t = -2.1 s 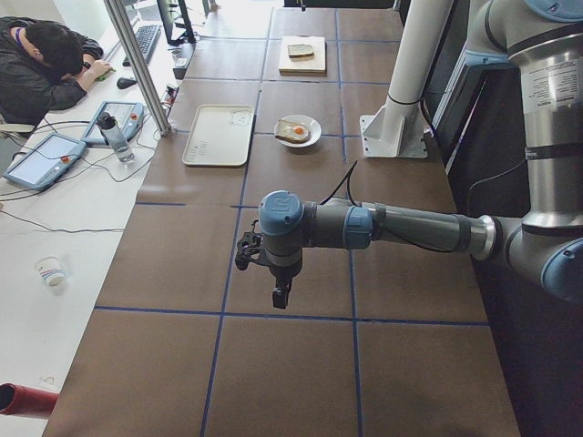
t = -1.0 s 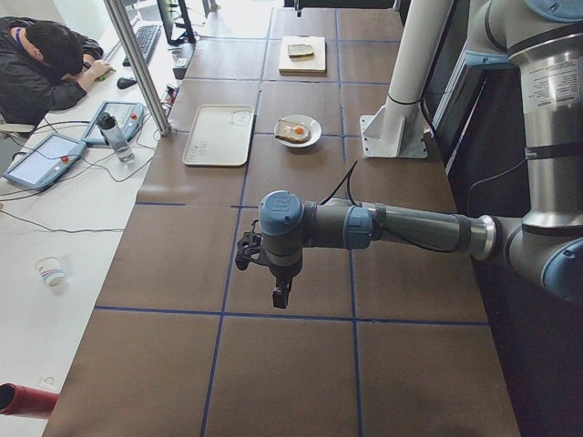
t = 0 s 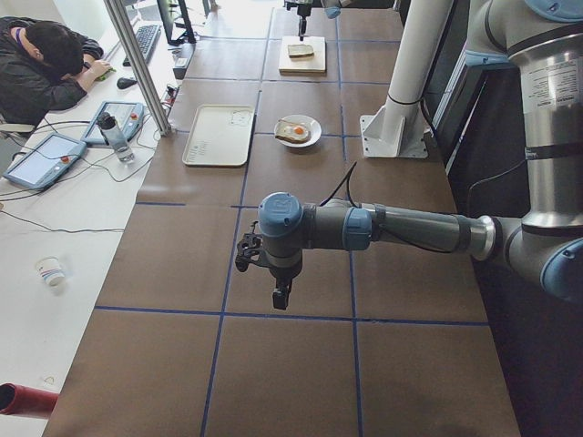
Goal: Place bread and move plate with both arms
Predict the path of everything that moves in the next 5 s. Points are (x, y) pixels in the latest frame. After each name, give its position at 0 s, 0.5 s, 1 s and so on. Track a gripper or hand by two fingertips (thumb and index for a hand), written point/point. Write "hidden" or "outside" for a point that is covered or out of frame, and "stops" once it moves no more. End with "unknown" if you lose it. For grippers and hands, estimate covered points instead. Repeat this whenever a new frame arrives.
plain bread slice: (301, 50) (301, 50) (301, 50) (301, 52) (301, 53) (301, 54) (299, 55) (287, 58) (276, 61) (277, 75) (283, 95)
robot's right gripper: (302, 40)/(301, 36) (303, 47)/(301, 43) (303, 48)/(302, 44) (303, 48)/(302, 46) (303, 47)/(303, 47) (303, 47)/(303, 47) (303, 45)/(303, 45) (293, 39)/(293, 39) (278, 45)/(278, 45) (284, 68)/(284, 69) (296, 95)/(296, 95)

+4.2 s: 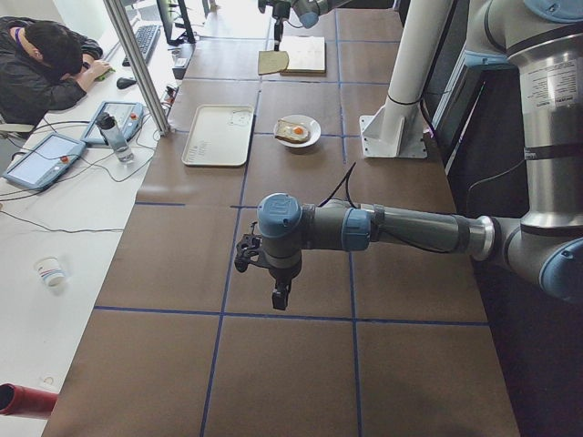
plain bread slice: (272, 62) (279, 82) (286, 102) (292, 122) (292, 126) stops
hand on the left: (67, 73)/(62, 78) (67, 73)/(62, 78) (67, 73)/(62, 78) (67, 73)/(62, 78) (67, 73)/(62, 78) (67, 73)/(62, 78) (67, 73)/(62, 78) (66, 72)/(60, 76) (62, 68)/(55, 70) stops
robot's left gripper: (284, 305)/(292, 273) (284, 304)/(292, 272) (284, 305)/(292, 273) (285, 305)/(292, 273) (285, 306)/(292, 274) (284, 305)/(292, 274) (283, 303)/(291, 272) (277, 299)/(286, 268) (256, 284)/(268, 254) (233, 260)/(246, 232) (243, 226)/(255, 202)
robot's right gripper: (277, 50)/(277, 50) (289, 79)/(289, 80) (298, 100)/(298, 100) (297, 110)/(297, 110) (297, 115)/(297, 115) (299, 117)/(299, 117) (293, 115)/(293, 114) (277, 91)/(278, 84) (273, 53)/(271, 45) (287, 17)/(282, 10) (309, 8)/(304, 1)

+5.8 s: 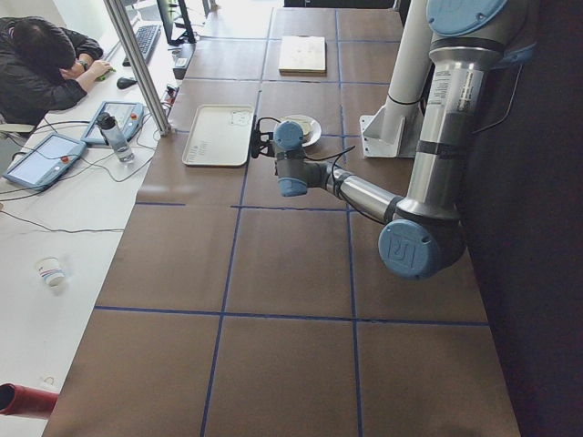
plain bread slice: (293, 127) (293, 127) (293, 127) (293, 127) (293, 127) (293, 127) (293, 126) (289, 118) (270, 111) (241, 112) (220, 113)
white round plate: (298, 131) (298, 131) (298, 131) (298, 131) (298, 131) (298, 131) (297, 130) (293, 121) (275, 114) (247, 113) (226, 115)
bread slice with fried egg: (292, 131) (292, 131) (292, 131) (292, 131) (292, 131) (292, 131) (292, 130) (288, 122) (271, 117) (242, 117) (221, 119)
robot's left gripper: (278, 169)/(281, 145) (292, 149)/(292, 127) (301, 148)/(301, 127) (300, 149)/(299, 131) (299, 147)/(298, 139) (298, 147)/(297, 139) (297, 144)/(297, 142) (296, 136)/(296, 135) (284, 121)/(283, 120) (253, 126)/(253, 126) (229, 128)/(228, 127)

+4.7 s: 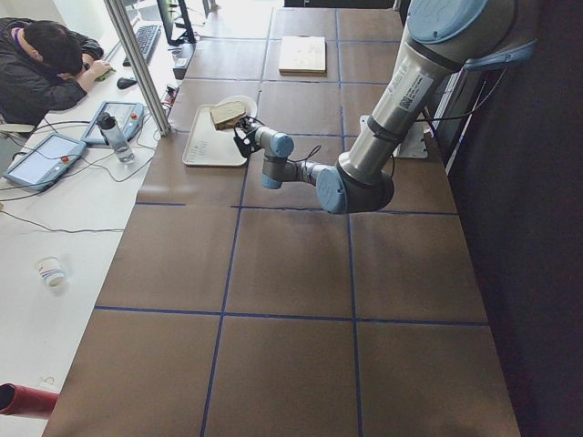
plain bread slice: (228, 112) (214, 114) (214, 124) (215, 128) (215, 128) (215, 128) hidden hidden (215, 128) stops
white round plate: (234, 113) (220, 117) (219, 128) (219, 131) (219, 132) (219, 132) hidden hidden (219, 132) stops
bread slice with fried egg: (229, 117) (215, 120) (214, 129) (215, 133) (215, 134) (215, 134) hidden hidden (215, 134) stops
robot's left gripper: (241, 128)/(240, 127) (225, 129)/(224, 128) (223, 138)/(223, 137) (224, 146)/(221, 136) (219, 152)/(214, 131) (218, 158)/(218, 138) (215, 175)/(224, 157) (212, 224)/(229, 205) (253, 283)/(264, 254) (282, 315)/(287, 283) (287, 320)/(291, 288)

